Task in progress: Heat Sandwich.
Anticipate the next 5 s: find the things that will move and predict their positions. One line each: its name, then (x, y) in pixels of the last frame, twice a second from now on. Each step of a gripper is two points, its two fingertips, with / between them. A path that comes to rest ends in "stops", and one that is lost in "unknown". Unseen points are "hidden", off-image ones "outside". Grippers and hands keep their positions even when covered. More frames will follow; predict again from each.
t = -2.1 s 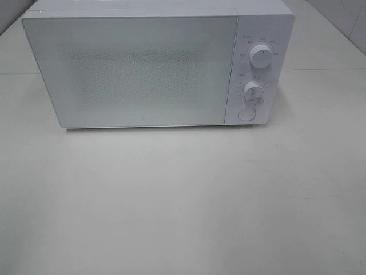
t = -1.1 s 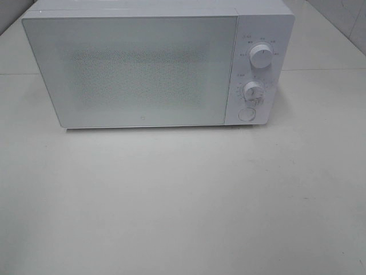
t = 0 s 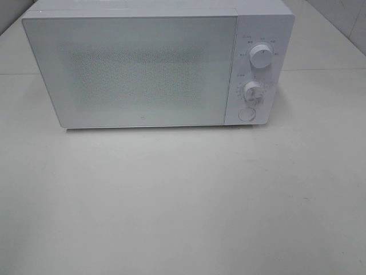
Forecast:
black robot gripper: outside outside outside outside (350, 72)/(353, 71) (341, 89)/(344, 86) (329, 105)/(334, 102) (306, 113)/(312, 110) (283, 119)/(288, 116) (260, 122)/(265, 120) (261, 117)/(266, 114)

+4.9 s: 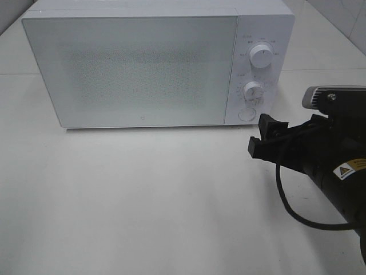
black robot gripper: (259, 119)/(264, 117) (269, 109)/(277, 101) (277, 146)/(278, 108) (278, 142)/(277, 128) (277, 140)/(276, 134) (267, 135)/(267, 130) (253, 125)/(253, 121) (248, 119)/(248, 115) (246, 116)/(246, 113) stops

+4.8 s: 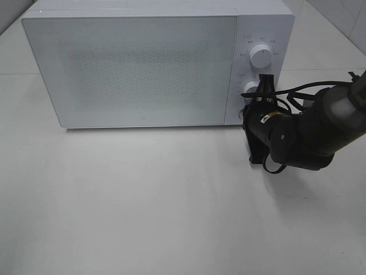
white microwave door: (137, 72) (136, 74) (113, 101) (94, 123) (88, 126) stops
black robot gripper: (246, 115)/(246, 112) (245, 115)/(245, 112) (244, 115)/(244, 112) (244, 115)/(244, 112) (244, 115)/(244, 112) (246, 114)/(246, 111) (251, 115)/(251, 112) (255, 132)/(256, 129) (255, 142)/(257, 139) (255, 143)/(258, 142) (267, 143)/(270, 138)

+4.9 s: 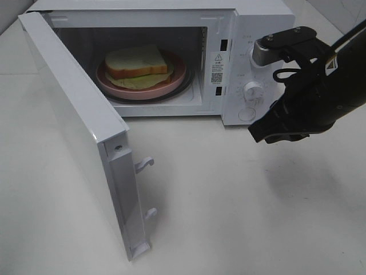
black robot gripper: (265, 142)/(269, 140) (272, 146)/(273, 130) (278, 151)/(276, 119) (279, 154)/(276, 112) (259, 145)/(256, 103) (220, 127)/(218, 89) (188, 116)/(187, 81) (166, 110)/(165, 77) (158, 109)/(157, 78) (150, 109)/(149, 79) (150, 106)/(149, 84)

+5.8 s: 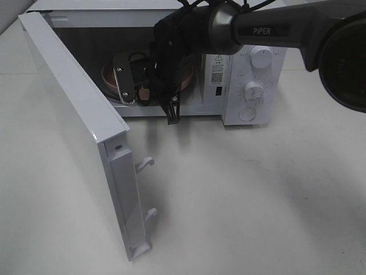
pink plate: (148, 74) (147, 77) (146, 79) (145, 82) (164, 95) (191, 106) (221, 119) (255, 129) (296, 127) (336, 127) (361, 129)
sandwich: (145, 66) (145, 68) (144, 70) (144, 72) (163, 84) (191, 96) (222, 108) (257, 118) (299, 116) (339, 116) (361, 118)
black robot gripper: (152, 100)/(152, 93) (159, 102)/(158, 96) (166, 104)/(164, 99) (173, 107)/(171, 101) (202, 117)/(200, 112) (238, 130)/(236, 124) (276, 144)/(273, 137) (315, 155)/(312, 148) (359, 149)/(356, 142) (365, 148)/(365, 141) outside

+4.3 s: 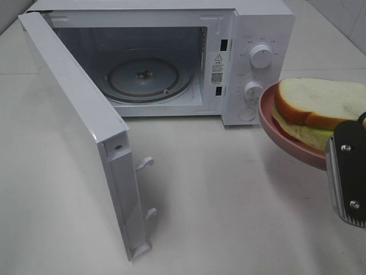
pink plate: (326, 127) (351, 128) (365, 129) hidden hidden hidden hidden (365, 175) stops
sandwich: (329, 115) (352, 117) (365, 118) hidden hidden hidden hidden hidden hidden hidden (365, 165)
black robot gripper: (365, 148)/(365, 141) outside outside outside (365, 158)/(365, 151) (365, 159)/(365, 153) (360, 160)/(365, 154) (355, 168)/(360, 163) (348, 176)/(353, 170) (343, 182)/(355, 172) (338, 178)/(360, 162)

